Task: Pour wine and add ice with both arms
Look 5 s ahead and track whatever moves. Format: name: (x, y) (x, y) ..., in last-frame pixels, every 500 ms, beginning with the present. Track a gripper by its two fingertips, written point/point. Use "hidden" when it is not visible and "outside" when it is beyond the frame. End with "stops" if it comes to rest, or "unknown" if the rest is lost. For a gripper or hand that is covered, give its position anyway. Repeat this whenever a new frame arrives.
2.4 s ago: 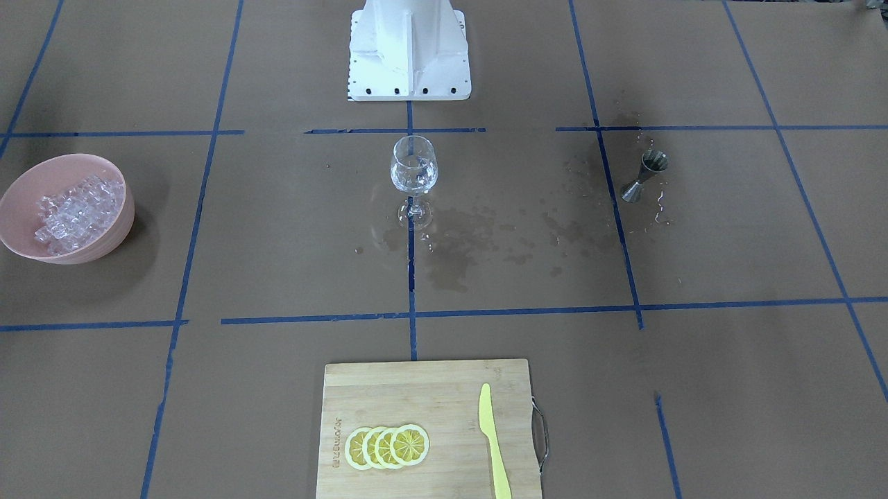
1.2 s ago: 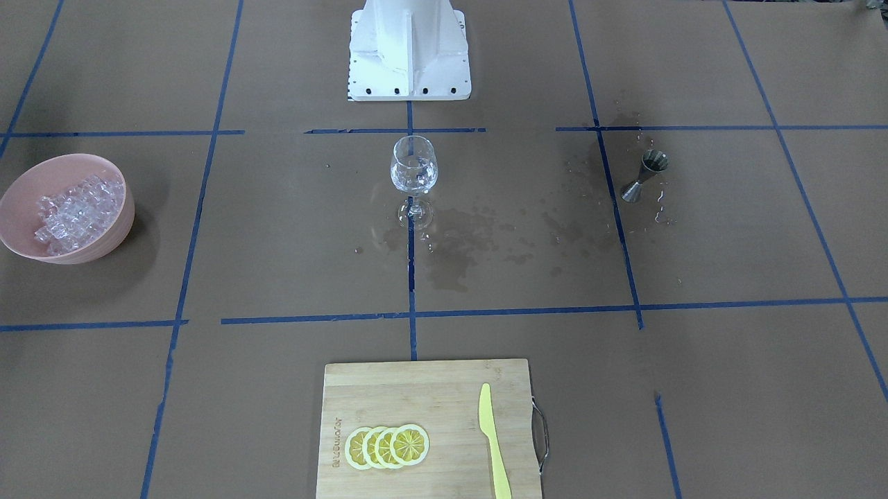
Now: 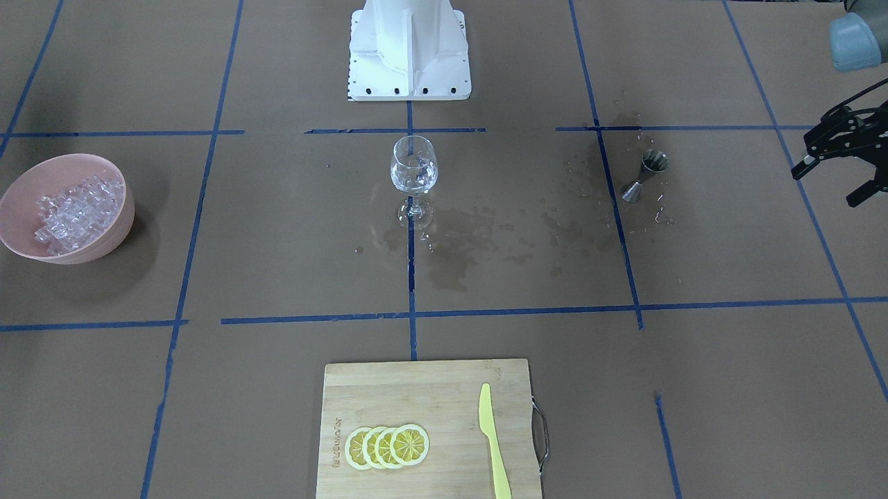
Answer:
robot's left gripper: (853, 202)/(800, 177) (777, 206)/(728, 182) (689, 202)/(641, 188) (702, 169)/(652, 160) (696, 160)/(647, 154) (694, 155)/(645, 150) (691, 158)/(643, 154) (681, 161)/(634, 157) (670, 173)/(625, 169) (661, 181)/(622, 177) (655, 185)/(624, 181)

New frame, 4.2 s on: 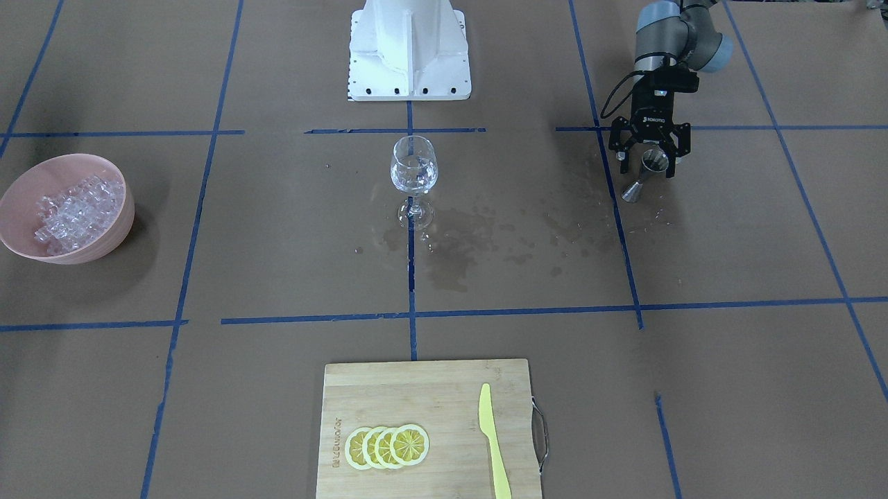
steel jigger: (644, 176) (644, 176) (644, 176) (644, 176) (644, 176) (643, 176) (642, 175) (641, 173) (630, 168) (594, 159) (558, 149)
robot's left gripper: (669, 177)/(625, 173) (658, 183)/(621, 179) (655, 185)/(624, 181) (657, 184)/(625, 181) (657, 185)/(625, 182) (652, 186)/(622, 184) (642, 188)/(631, 187) (641, 186)/(632, 185) (625, 178)/(614, 177) (594, 174)/(583, 172) (559, 163)/(547, 161)

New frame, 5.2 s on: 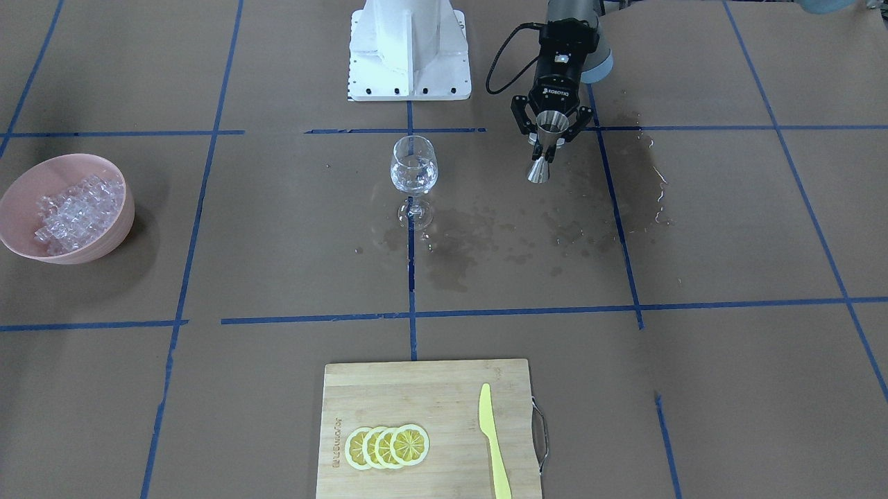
steel jigger: (545, 146) (530, 146) (513, 145) (491, 145) (470, 144) (464, 146) (461, 147) (460, 148) (460, 149) (468, 148) (493, 142)
robot's left gripper: (549, 161)/(537, 159) (536, 159)/(523, 158) (517, 158)/(505, 159) (496, 156)/(484, 157) (478, 155)/(467, 158) (467, 156)/(459, 159) (465, 160)/(458, 164) (461, 159)/(457, 164) (461, 157)/(460, 162) (462, 153)/(463, 159) (475, 144)/(474, 151)

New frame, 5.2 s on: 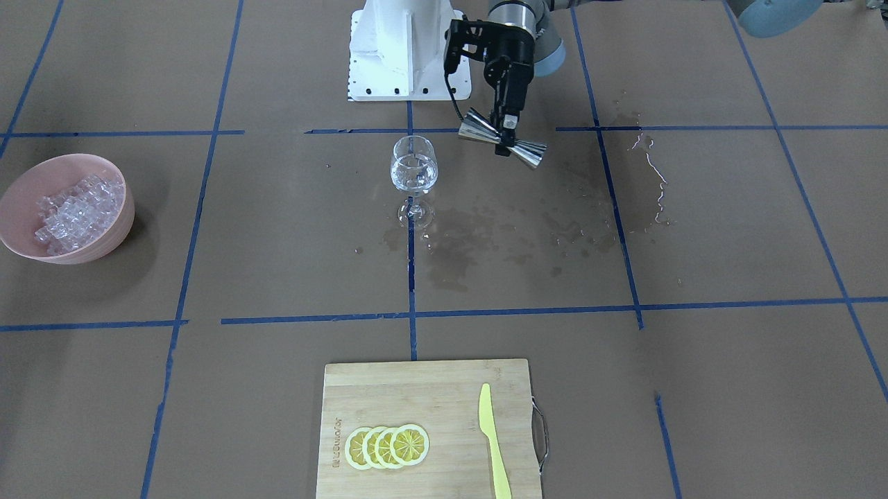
steel jigger: (502, 140) (590, 150) (677, 159) (680, 165) (659, 169) (657, 172) (665, 175) (674, 178) (682, 178) (684, 177) (676, 176)
robot's left gripper: (504, 146)/(500, 153) (606, 162)/(600, 169) (693, 166)/(686, 172) (686, 177)/(675, 181) (662, 182)/(650, 183) (650, 184)/(638, 183) (650, 186)/(638, 183) (673, 192)/(661, 190) (697, 191)/(686, 190) (681, 190)/(671, 187) (675, 188)/(665, 185)

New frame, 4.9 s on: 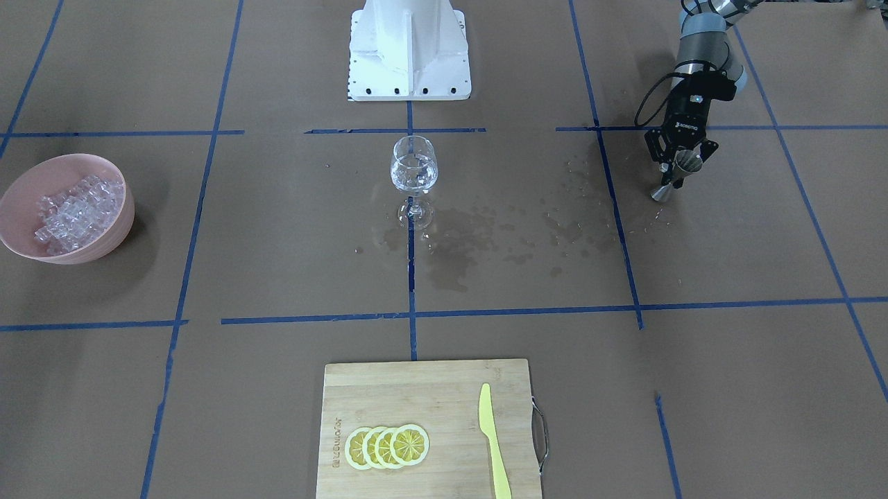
robot's left gripper: (676, 188)/(666, 186) (672, 187)/(662, 184) (671, 186)/(658, 183) (685, 184)/(645, 174) (689, 182)/(646, 170) (695, 179)/(652, 167) (696, 174)/(653, 161) (706, 163)/(661, 150) (722, 154)/(675, 138) (774, 191)/(716, 177) (862, 265)/(792, 248)

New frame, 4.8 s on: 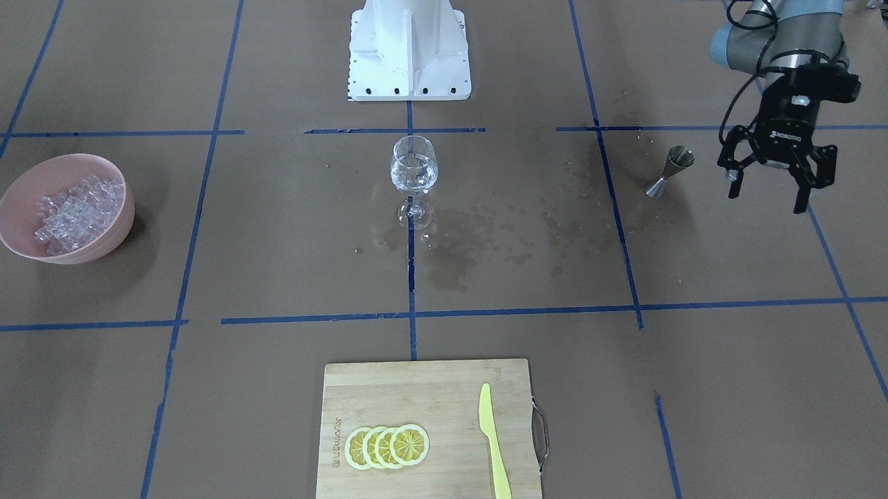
clear ice cube: (74, 213) (74, 213) (74, 213) (74, 213) (74, 213) (75, 212) (90, 195) (141, 179) (248, 163) (356, 148) (411, 149)
robot's left gripper: (809, 225)/(745, 211) outside/(834, 256) outside/(833, 233) (878, 229)/(826, 214) (876, 220)/(825, 206) (875, 209)/(825, 194) (873, 199)/(823, 183) (865, 193)/(817, 177) (860, 188)/(814, 171) (860, 185)/(814, 167) (860, 182)/(814, 164)
robot's right gripper: outside (15, 221)/outside (70, 200)/(17, 202) (91, 192)/(40, 190) (87, 201)/(42, 197) (83, 205)/(69, 204) (97, 184)/(82, 184) (215, 160)/(201, 162) (381, 135)/(366, 137) (422, 132)/(407, 134) (429, 134)/(404, 136)

